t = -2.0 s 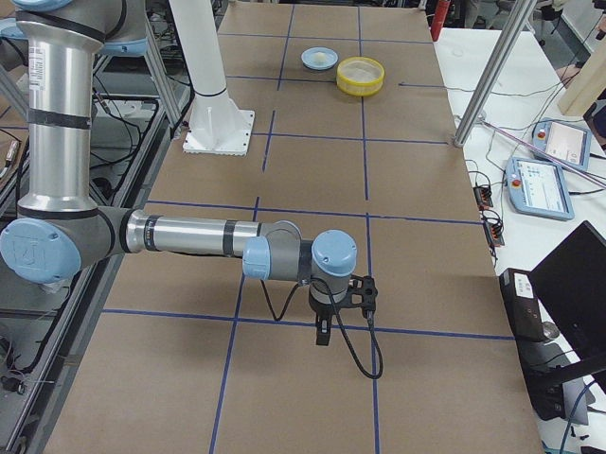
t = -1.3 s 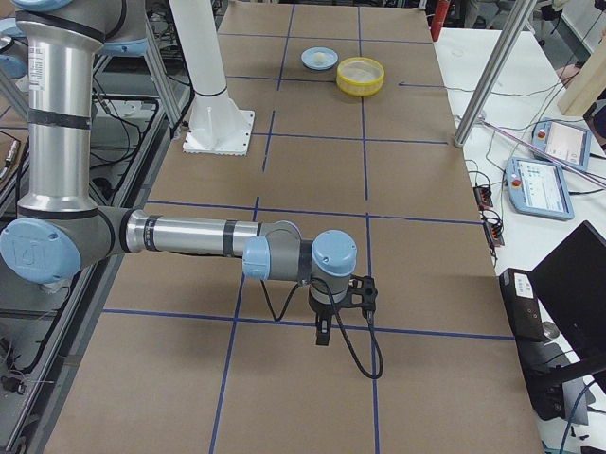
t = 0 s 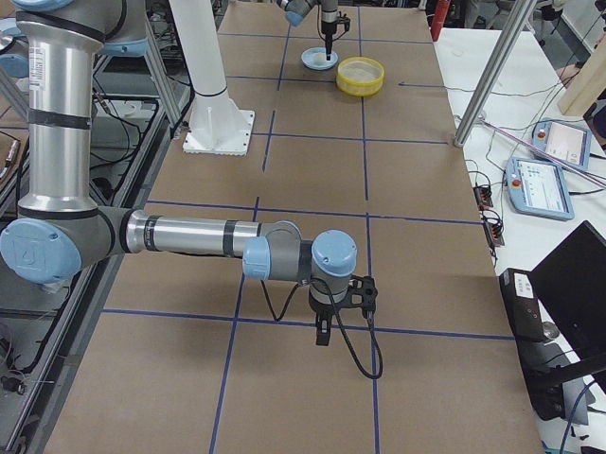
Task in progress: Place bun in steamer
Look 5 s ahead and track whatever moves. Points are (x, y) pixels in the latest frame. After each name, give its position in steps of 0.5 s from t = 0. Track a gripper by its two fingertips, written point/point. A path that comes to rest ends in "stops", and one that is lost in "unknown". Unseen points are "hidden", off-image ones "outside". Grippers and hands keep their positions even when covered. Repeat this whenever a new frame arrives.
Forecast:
white bun: (320, 58) (320, 58) (320, 58) (320, 58) (325, 54) (330, 50) (346, 56) (365, 65) (364, 68) stops
robot's left gripper: (327, 56)/(327, 64) (322, 59)/(321, 67) (320, 59)/(319, 67) (319, 60)/(318, 67) (319, 63)/(319, 65) (326, 57)/(326, 57) (349, 60)/(349, 60) (364, 70)/(364, 71) (364, 73)/(364, 74) (362, 74)/(362, 77) (361, 75)/(361, 79)

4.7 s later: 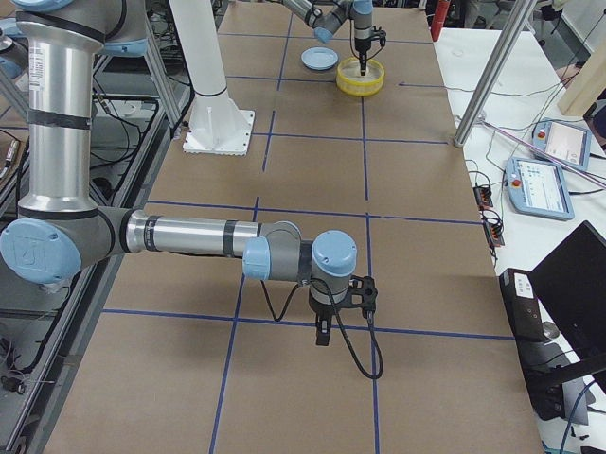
robot's left gripper: (361, 75)/(361, 78) (361, 74)/(361, 79) (361, 74)/(361, 80) (360, 71)/(361, 80) (368, 54)/(368, 63) (366, 25)/(363, 34) (349, 0)/(345, 9) outside outside stops

